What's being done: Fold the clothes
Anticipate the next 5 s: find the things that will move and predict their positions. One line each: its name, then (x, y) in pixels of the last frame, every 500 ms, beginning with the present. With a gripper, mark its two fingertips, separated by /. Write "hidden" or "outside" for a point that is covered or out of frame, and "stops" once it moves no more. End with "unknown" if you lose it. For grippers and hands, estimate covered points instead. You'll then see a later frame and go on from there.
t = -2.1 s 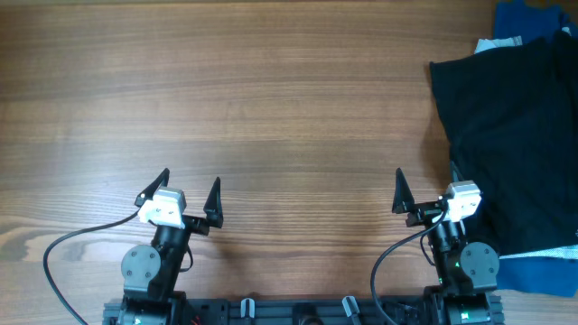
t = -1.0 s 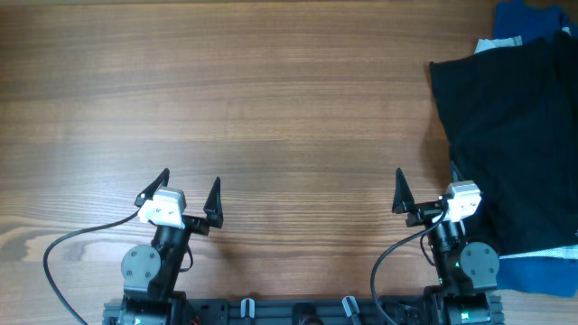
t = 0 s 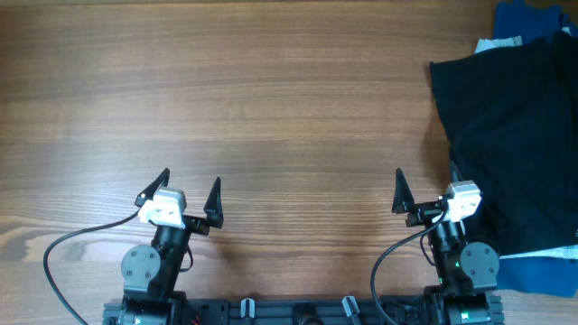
black shorts: (517, 141) (517, 141) (517, 141) (517, 141) (476, 144) (415, 149) (405, 149) (403, 149) (403, 149) (403, 149) (296, 135)
robot's left gripper: (169, 171)/(216, 179) (168, 170)/(214, 176) (175, 163)/(221, 163) (179, 163)/(224, 164) (179, 163)/(224, 164) (181, 163)/(225, 164) (207, 176)/(244, 170) (256, 194)/(283, 181) (264, 200)/(285, 184) (275, 194)/(275, 194) (182, 133)/(182, 133)
robot's right gripper: (399, 169)/(448, 162) (400, 166)/(446, 163) (421, 163)/(467, 180) (465, 185)/(466, 185) (378, 159)/(378, 159) (264, 155)/(288, 143) (360, 133)/(404, 137) (368, 144)/(412, 151) (369, 148)/(413, 156) stops

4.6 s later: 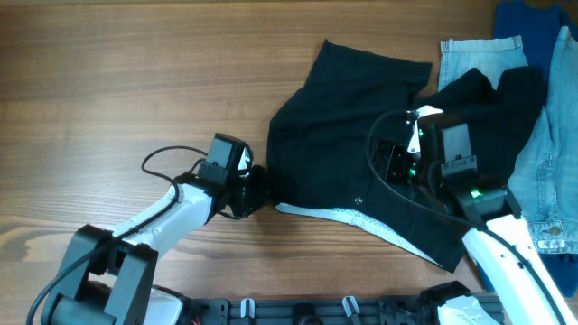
black shorts: (403, 149) (279, 132) (251, 129) (247, 130) (254, 137) (266, 147) (269, 147) (275, 146) (294, 144) (310, 143) (310, 143)
robot's left gripper: (275, 194)/(275, 194) (151, 117)/(153, 115) (177, 178)/(201, 144) (210, 233)/(240, 209) (218, 236)/(222, 233) (216, 236)/(216, 236) (206, 221)/(207, 220) (205, 219)/(207, 217) (203, 209)/(209, 203) (210, 213)/(221, 204) (213, 239)/(228, 223)
robot's right gripper: (368, 150)/(411, 157) (368, 152)/(411, 159) (364, 159)/(406, 170) (363, 143)/(396, 154) (389, 204)/(391, 205) (387, 187)/(400, 193) (343, 86)/(372, 90) (347, 82)/(347, 82) (407, 80)/(416, 88) (412, 116)/(433, 129) (415, 154)/(438, 169)

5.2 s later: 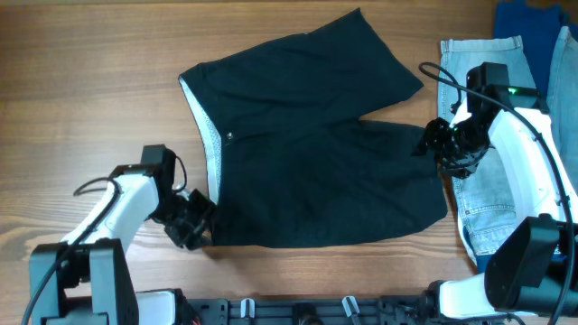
black shorts: (310, 143) (310, 143) (310, 143) (310, 139) (310, 137) (310, 137) (308, 133) (307, 138) (304, 136) (301, 130) (297, 129)
robot's left gripper: (211, 239)/(225, 221) (212, 253)/(224, 232) (229, 239)/(230, 238) (211, 208)/(211, 208) (210, 212)/(210, 212) (210, 214)/(210, 214) (209, 224)/(210, 224) (198, 195)/(198, 195) (189, 185)/(189, 185) (185, 142)/(186, 142) (177, 140)/(180, 137)
robot's right gripper: (415, 154)/(438, 169) (415, 151)/(439, 167) (415, 151)/(439, 167) (416, 168)/(439, 187) (389, 224)/(402, 246) (393, 220)/(402, 240) (399, 228)/(399, 229) (431, 181)/(431, 181) (428, 111)/(429, 111) (385, 81)/(385, 81) (352, 60)/(375, 62)

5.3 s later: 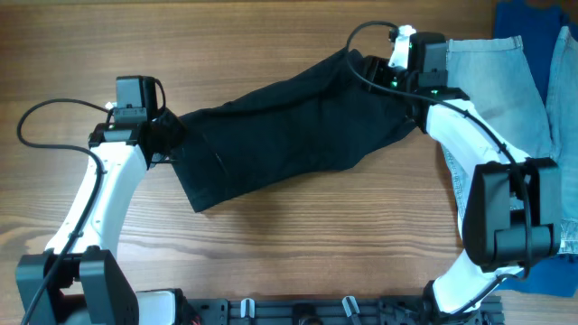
black shorts: (295, 129) (296, 135) (297, 141) (299, 149) (299, 149) (299, 149) (299, 148) (299, 148) (306, 148) (315, 149) (284, 156)
robot's left gripper: (166, 137)/(173, 131) (182, 162)/(189, 155) (188, 166)/(196, 159) (182, 165)/(200, 150) (182, 165)/(200, 150) (182, 166)/(199, 150) (176, 169)/(202, 147) (168, 170)/(199, 149) (198, 156)/(216, 142) (212, 161)/(213, 161) (198, 144)/(198, 144)
robot's right gripper: (359, 71)/(380, 76) (388, 115)/(411, 126) (404, 170)/(405, 171) (409, 175)/(414, 177) (386, 111)/(387, 111) (364, 90)/(369, 91) (362, 89)/(375, 93) (375, 116)/(394, 121) (376, 126)/(395, 132) (378, 137)/(387, 139) (305, 168)/(308, 167)

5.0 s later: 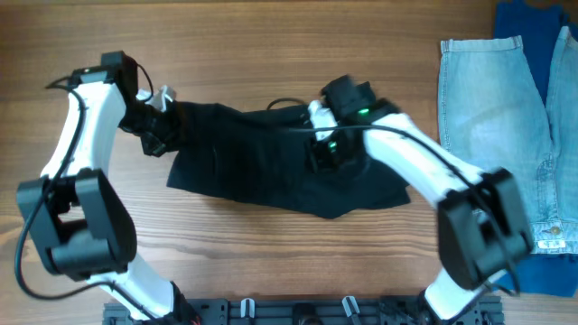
black shorts: (284, 156) (262, 160) (265, 159) (282, 157) (307, 158) (307, 158) (308, 161) (310, 165) (311, 166) (323, 170) (325, 170)
robot's left gripper: (198, 144)/(198, 144) (194, 130)/(194, 130) (194, 128)/(195, 128) (244, 123)/(244, 123) (295, 125)/(295, 125) (295, 123)/(300, 122) (319, 123)/(331, 120) (255, 87)/(276, 80) (254, 118)/(279, 112) (246, 179)/(268, 173) (256, 122)/(292, 116)
robot's right gripper: (305, 168)/(308, 167) (240, 190)/(243, 190) (328, 145)/(332, 145) (346, 177)/(351, 177) (346, 178)/(350, 178) (351, 178)/(352, 178) (374, 135)/(378, 136) (336, 163)/(340, 163) (337, 197)/(341, 198) (378, 148)/(383, 149) (391, 118)/(406, 121)

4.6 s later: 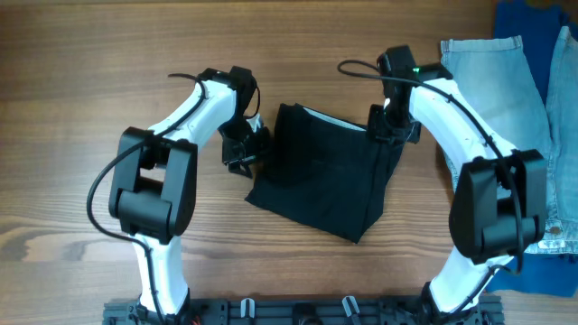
black shorts: (325, 170) (325, 170) (340, 177) (256, 112) (139, 103) (114, 107) (113, 114) (111, 121) (108, 119) (99, 117) (94, 118)
robot's left gripper: (253, 174)/(275, 167) (258, 127)/(293, 122) (302, 147)/(306, 146) (203, 95)/(203, 95) (68, 110)/(68, 110) (69, 142)/(69, 142) (73, 167)/(76, 142) (130, 100)/(135, 95) (173, 112)/(173, 112) (154, 93)/(155, 92) (148, 103)/(165, 94)
robot's right gripper: (382, 138)/(386, 139) (392, 120)/(407, 123) (392, 123)/(408, 126) (393, 127)/(409, 131) (393, 127)/(409, 131) (393, 128)/(409, 131) (393, 128)/(409, 131) (393, 127)/(409, 130) (394, 131)/(410, 134) (394, 132)/(410, 136) (383, 119)/(412, 126)

